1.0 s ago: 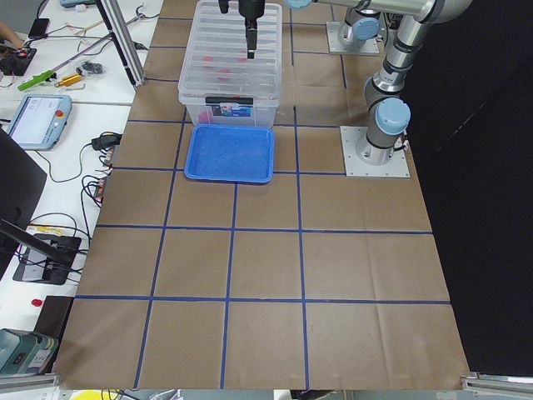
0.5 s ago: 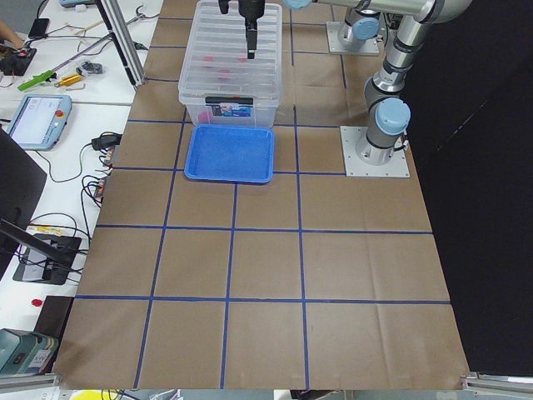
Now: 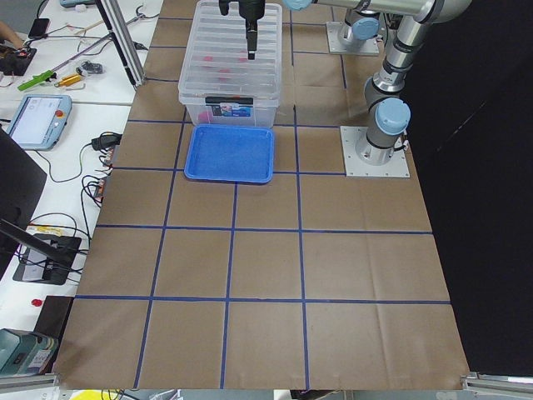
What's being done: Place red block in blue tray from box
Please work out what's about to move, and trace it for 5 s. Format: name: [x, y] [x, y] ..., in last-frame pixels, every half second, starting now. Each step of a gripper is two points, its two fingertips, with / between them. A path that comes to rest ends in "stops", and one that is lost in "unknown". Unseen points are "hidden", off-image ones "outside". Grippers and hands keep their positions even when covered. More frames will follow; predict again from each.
clear ribbed plastic lid: [234, 47] [234, 46] [234, 45] [235, 40] [236, 28] [237, 16] [238, 7] stops
black two-finger gripper: [252, 59]/[252, 54] [251, 59]/[252, 54] [251, 58]/[252, 53] [250, 59]/[251, 54] [246, 61]/[253, 48] [237, 64]/[253, 54] [229, 69]/[252, 63] [227, 82]/[251, 78] [226, 94]/[249, 93] [226, 100]/[246, 100] [228, 97]/[239, 96]

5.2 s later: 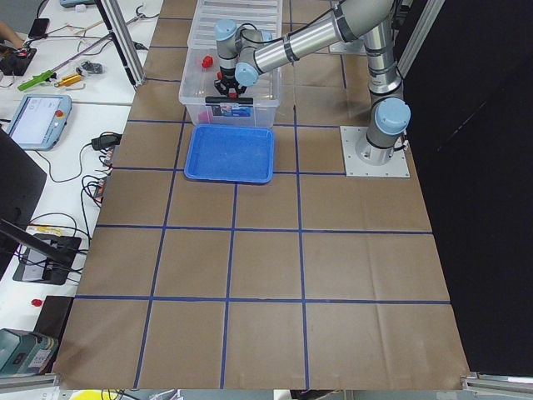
red block: [232, 95] [233, 81] [233, 109] [232, 139] [235, 154] stops
clear ribbed plastic lid: [238, 6] [238, 6] [238, 6] [238, 6] [238, 7] [238, 10] [237, 14] [237, 21] [236, 29] [235, 37] [234, 45]
black two-finger gripper: [228, 96]/[237, 95] [228, 82]/[238, 81] [228, 110]/[238, 109] [227, 139]/[238, 138] [230, 154]/[241, 153] [227, 139]/[244, 137] [223, 119]/[248, 116] [226, 92]/[251, 83] [231, 65]/[255, 52] [240, 65]/[256, 54] [248, 66]/[257, 56]

